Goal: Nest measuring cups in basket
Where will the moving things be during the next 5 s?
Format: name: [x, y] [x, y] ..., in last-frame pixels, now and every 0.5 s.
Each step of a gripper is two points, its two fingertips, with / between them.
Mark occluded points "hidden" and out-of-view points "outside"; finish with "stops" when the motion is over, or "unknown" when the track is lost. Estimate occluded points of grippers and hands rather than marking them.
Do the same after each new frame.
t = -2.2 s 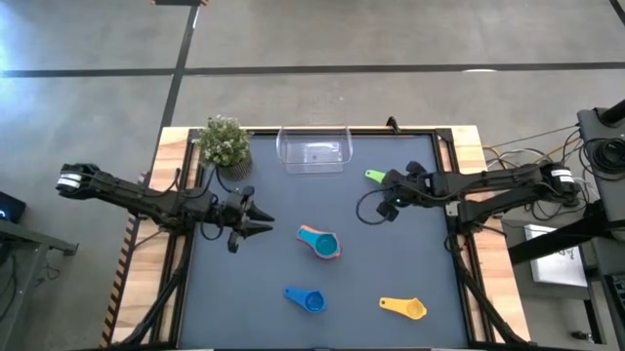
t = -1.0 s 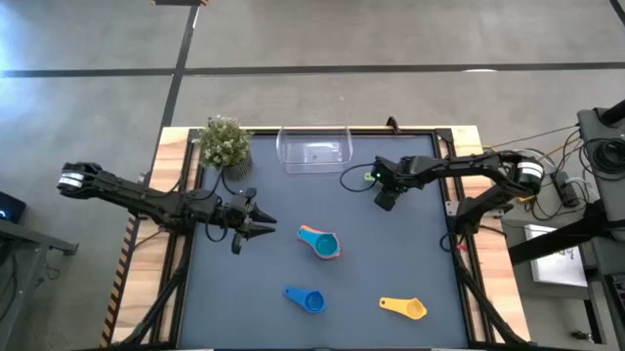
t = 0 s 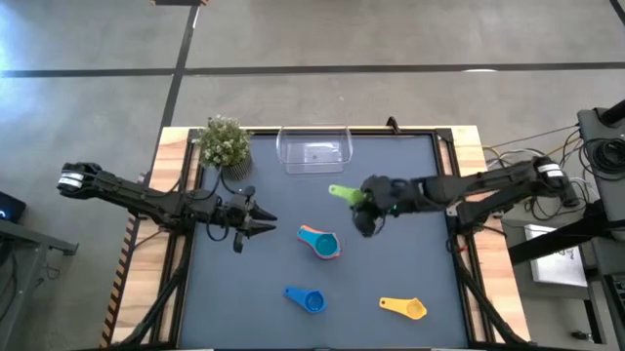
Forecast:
green measuring cup: [352, 196] [320, 227] [319, 235] [317, 241] stops
robot's left gripper: [277, 220]/[276, 226] [269, 219]/[268, 225] [267, 219]/[266, 225] [267, 219]/[266, 225] [268, 220]/[267, 226] [271, 210]/[271, 216] [287, 210]/[287, 215] [306, 220]/[306, 220] [308, 225]/[308, 225] [306, 234]/[306, 234] [300, 225]/[300, 225]
robot's right gripper: [350, 207]/[350, 207] [323, 236]/[323, 236] [319, 247]/[319, 247] [320, 250]/[322, 246] [311, 263]/[312, 256] [312, 263]/[312, 263] [310, 262]/[310, 262] [306, 265]/[306, 265] [302, 259]/[302, 259] [306, 248]/[306, 248] [308, 254]/[308, 254]

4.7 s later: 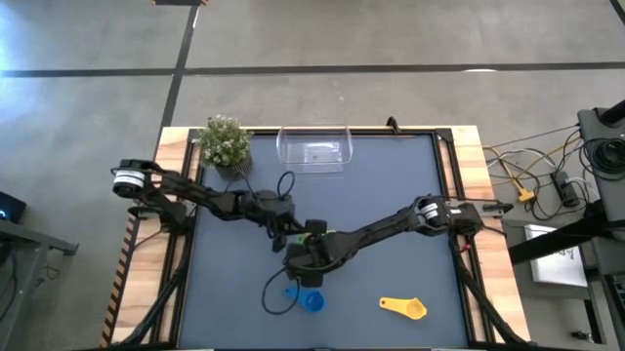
blue measuring cup: [306, 299] [306, 299] [306, 299] [306, 299] [306, 299] [306, 299] [306, 295] [312, 271] [317, 248] [321, 239] [321, 239]
robot's left gripper: [306, 232]/[306, 232] [291, 223]/[291, 223] [279, 243]/[279, 243] [293, 281]/[293, 281] [307, 296]/[303, 304] [310, 296]/[304, 307] [308, 301]/[308, 302] [313, 274]/[312, 274] [319, 256]/[319, 257] [324, 247]/[324, 247] [324, 248]/[324, 249]
robot's right gripper: [306, 250]/[306, 250] [310, 259]/[310, 259] [334, 262]/[334, 262] [348, 255]/[348, 255] [348, 258]/[348, 258] [349, 256]/[349, 256] [349, 256]/[349, 256] [355, 253]/[355, 253] stops

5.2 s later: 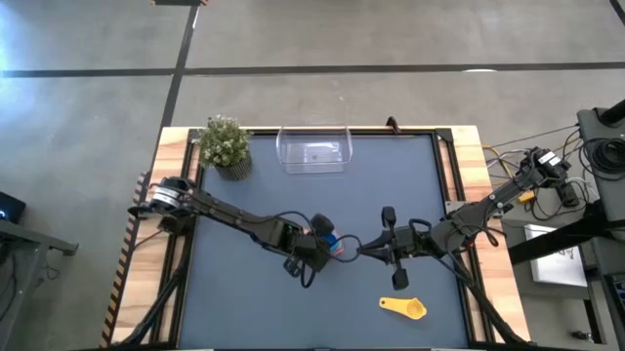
yellow measuring cup: [404, 307] [404, 307] [404, 307] [404, 307] [404, 307] [404, 307] [404, 307] [404, 307] [402, 305] [386, 286] [348, 237]
robot's left gripper: [321, 247]/[321, 248] [326, 245]/[323, 249] [320, 236]/[317, 245] [297, 230]/[295, 239] [289, 229]/[288, 237] [291, 230]/[290, 239] [294, 233]/[293, 242] [295, 234]/[294, 242] [295, 234]/[294, 242] [295, 230]/[294, 238] [289, 228]/[288, 236]
robot's right gripper: [357, 251]/[357, 251] [357, 251]/[357, 251] [355, 253]/[355, 253] [356, 248]/[356, 248] [383, 256]/[383, 254] [403, 286]/[403, 285] [413, 303]/[415, 294] [409, 308]/[411, 295] [415, 305]/[416, 297] [393, 280]/[393, 280] [355, 229]/[355, 229]

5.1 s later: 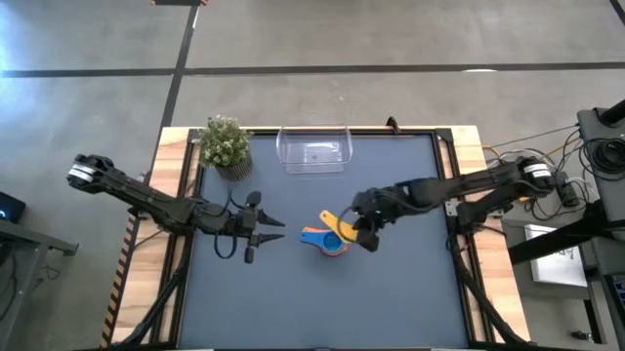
yellow measuring cup: [341, 227] [321, 240] stops
robot's left gripper: [285, 227]/[285, 235] [272, 220]/[272, 227] [272, 221]/[271, 228] [272, 221]/[272, 228] [275, 224]/[275, 230] [293, 222]/[294, 231] [308, 227]/[307, 245] [307, 228]/[306, 246] [311, 229]/[310, 247] [309, 233]/[309, 248] [309, 237]/[309, 243]
robot's right gripper: [353, 228]/[353, 228] [332, 236]/[332, 235] [332, 233]/[332, 233] [333, 237]/[334, 229] [323, 237]/[324, 229] [339, 235]/[339, 226] [341, 237]/[341, 228] stops

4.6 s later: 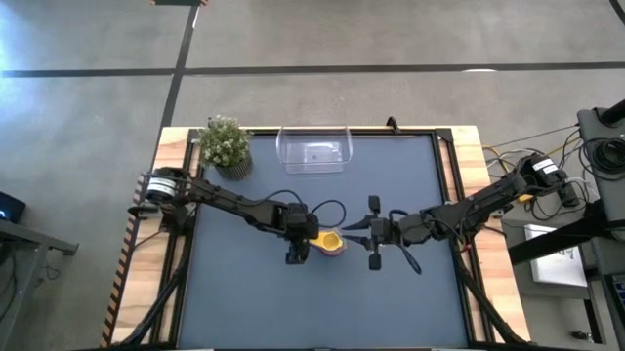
green measuring cup: [323, 242] [322, 236] [321, 229] [317, 198] [313, 150] [316, 138] [317, 142] [318, 148] stops
blue measuring cup: [323, 241] [322, 235] [321, 228] [317, 197] [312, 149] [315, 137] [317, 141] [318, 147] stops
yellow measuring cup: [322, 240] [321, 234] [320, 227] [315, 196] [310, 147] [313, 134] [316, 139] [318, 145] stops
teal measuring cup: [324, 243] [323, 237] [322, 230] [318, 199] [314, 151] [317, 139] [318, 143] [319, 149] stops
coral measuring cup: [324, 243] [323, 237] [322, 231] [318, 200] [315, 152] [318, 140] [319, 144] [319, 150] stops
robot's left gripper: [309, 233]/[308, 247] [309, 236]/[309, 243] [311, 229]/[310, 236] [303, 204]/[303, 211] [297, 149]/[297, 155] [304, 138]/[305, 144] [305, 145]/[305, 150] [306, 147]/[307, 153] [304, 145]/[305, 153] [304, 125]/[305, 132] [280, 148]/[280, 150]

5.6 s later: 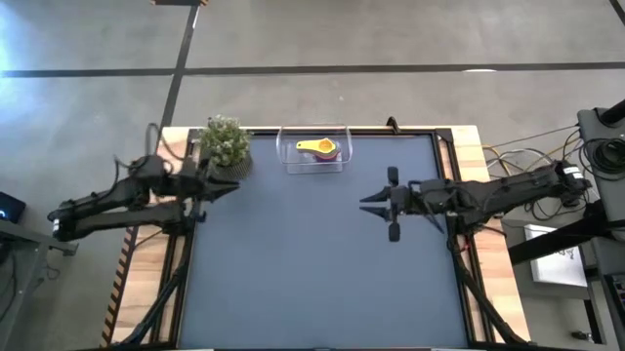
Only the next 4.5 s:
robot's left gripper: [241, 184]/[240, 186] [226, 194]/[226, 196] [241, 199]/[241, 200] [246, 201]/[245, 202] stops
robot's right gripper: [359, 208]/[359, 203] [382, 204]/[382, 200] [390, 199]/[390, 195] stops

